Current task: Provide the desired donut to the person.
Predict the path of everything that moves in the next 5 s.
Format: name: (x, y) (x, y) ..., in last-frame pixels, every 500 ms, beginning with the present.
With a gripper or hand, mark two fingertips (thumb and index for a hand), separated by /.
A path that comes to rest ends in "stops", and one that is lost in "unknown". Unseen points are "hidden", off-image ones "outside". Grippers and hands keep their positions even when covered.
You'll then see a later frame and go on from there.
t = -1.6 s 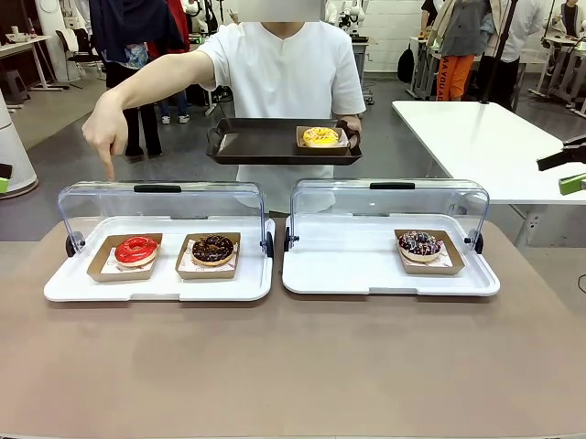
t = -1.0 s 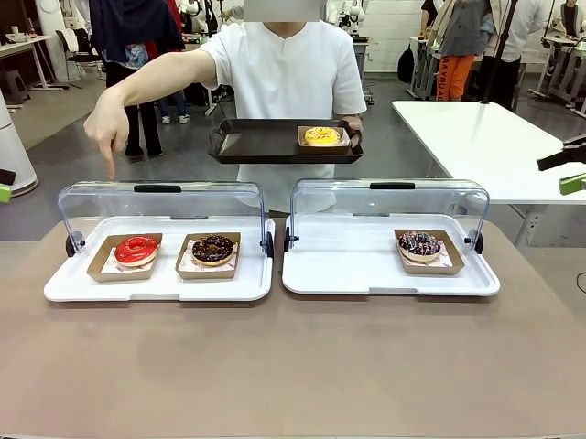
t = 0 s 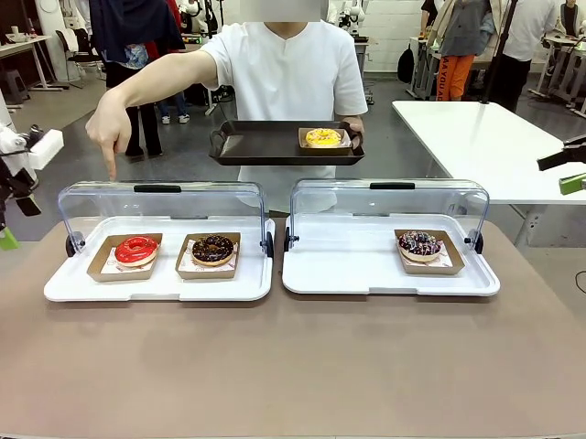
hand on the left: (120, 153)/(114, 180) (120, 154)/(114, 181) (121, 154)/(114, 182) (118, 154)/(112, 181) (115, 153)/(109, 181) (116, 152)/(111, 180) (120, 152)/(115, 179) (122, 152)/(116, 179) (121, 151)/(116, 178) (121, 151)/(116, 177) (127, 148)/(121, 170)
robot's left gripper: (13, 246)/(35, 216) (33, 271)/(56, 241) (54, 285)/(75, 256) (56, 285)/(76, 256) (56, 286)/(76, 257) (70, 289)/(86, 261) (83, 287)/(100, 259) (86, 286)/(103, 259) (96, 285)/(103, 274) (100, 279)/(101, 277) (101, 276)/(101, 276)

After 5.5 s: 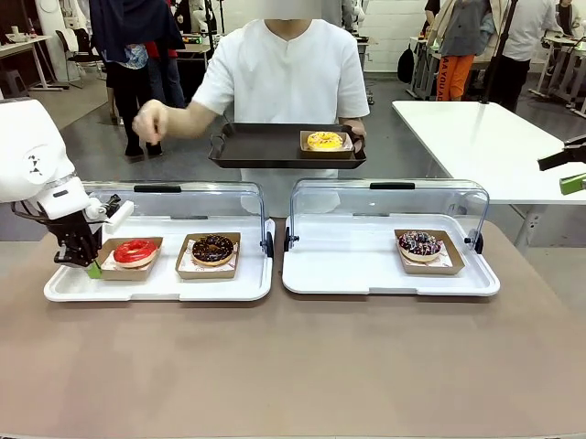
red glazed donut in paper box: (127, 258) (111, 251) (110, 228) (109, 206) (108, 193) (108, 194) (108, 190) (116, 150) (141, 130) (170, 133) (196, 133)
black serving tray: (287, 146) (283, 147) (279, 147) (276, 146) (273, 151) (270, 166) stops
yellow glazed donut in paper box: (326, 144) (322, 145) (321, 144) (319, 143) (318, 149) (317, 166) stops
hand on the left: (156, 135)/(149, 140) (211, 129)/(210, 147) (210, 130)/(204, 148) (209, 130)/(199, 149) (206, 135)/(194, 154) (201, 147)/(188, 167) stops
hand on the right: (353, 130)/(357, 148) (350, 131)/(354, 149) (349, 129)/(354, 149) (348, 127)/(354, 148) (348, 130)/(355, 154) (349, 143)/(356, 168) stops
robot's left gripper: (96, 274)/(96, 274) (73, 260)/(73, 260) (66, 208)/(67, 207) (66, 202)/(67, 202) (69, 201)/(69, 201) (69, 201)/(69, 201) (69, 201)/(69, 200) (65, 150)/(65, 150) (94, 133)/(94, 133) (140, 132)/(140, 132) (170, 135)/(171, 135)

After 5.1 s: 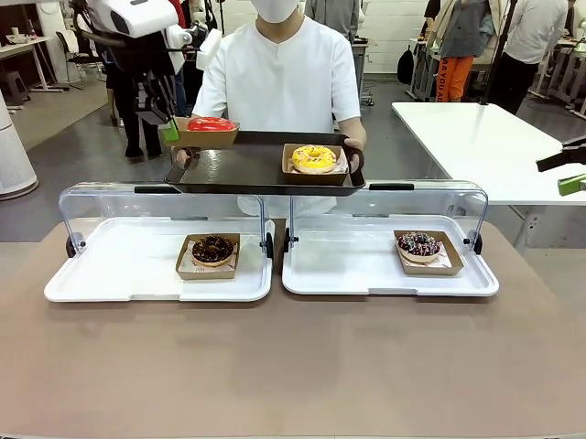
red glazed donut in paper box: (201, 133) (205, 145) (207, 150) (207, 156) (210, 156) (212, 156) (214, 156) (211, 155) (210, 153) (220, 147) (241, 139)
black serving tray: (266, 164) (265, 163) (264, 163) (263, 164) (262, 163) (262, 162) (262, 162) (260, 160) (260, 157) (269, 152) (288, 144)
yellow glazed donut in paper box: (315, 164) (314, 163) (313, 163) (312, 164) (311, 163) (311, 162) (310, 160) (309, 158) (308, 155) (314, 149) (329, 140)
hand on the left: (197, 145)/(185, 164) (197, 144)/(184, 163) (196, 144)/(183, 163) (195, 144)/(182, 164) (194, 144)/(182, 163) (194, 143)/(181, 162) (192, 142)/(181, 161) (191, 140)/(178, 159) (190, 136)/(177, 155) (198, 131)/(187, 150) (215, 125)/(207, 145)
hand on the right: (345, 141)/(353, 166) (344, 140)/(353, 165) (343, 140)/(351, 165) (342, 142)/(351, 166) (342, 141)/(350, 165) (342, 140)/(350, 164) (341, 138)/(349, 162) (339, 136)/(347, 160) (337, 134)/(346, 157) (341, 129)/(351, 151) (349, 121)/(363, 142)
robot's left gripper: (174, 138)/(174, 137) (181, 150)/(181, 150) (184, 157)/(184, 157) (182, 165)/(183, 165) (190, 170)/(194, 161) (191, 170)/(196, 159) (190, 171)/(200, 149) (170, 171)/(185, 150) (109, 183)/(136, 160) (86, 191)/(116, 165) (91, 192)/(121, 166)

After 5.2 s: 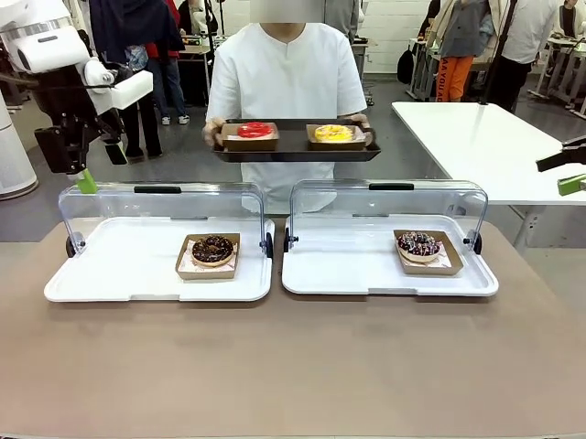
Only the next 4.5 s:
red glazed donut in paper box: (249, 136) (325, 134) (400, 131) (439, 135) (473, 145) (497, 154) (512, 161) stops
black serving tray: (296, 141) (357, 132) (412, 127) (438, 130) (464, 138) (484, 147) (500, 154) stops
yellow glazed donut in paper box: (335, 136) (389, 125) (430, 114) (442, 117) (460, 126) (477, 135) (492, 141) stops
hand on the left: (223, 123)/(215, 143) (289, 127)/(297, 145) (363, 132)/(377, 145) (420, 143)/(418, 152) (465, 158)/(454, 165) (493, 166)/(484, 174) (510, 171)/(508, 181) (513, 174)/(514, 184) stops
hand on the right: (353, 118)/(368, 139) (381, 108)/(382, 121) (394, 102)/(403, 110) (402, 108)/(401, 119) (421, 115)/(412, 127) (444, 125)/(433, 133) (460, 131)/(450, 138) (462, 134)/(452, 141) stops
robot's left gripper: (92, 191)/(121, 165) (60, 153)/(79, 131) outside/(20, 154) outside/(1, 180) outside/(2, 189) stops

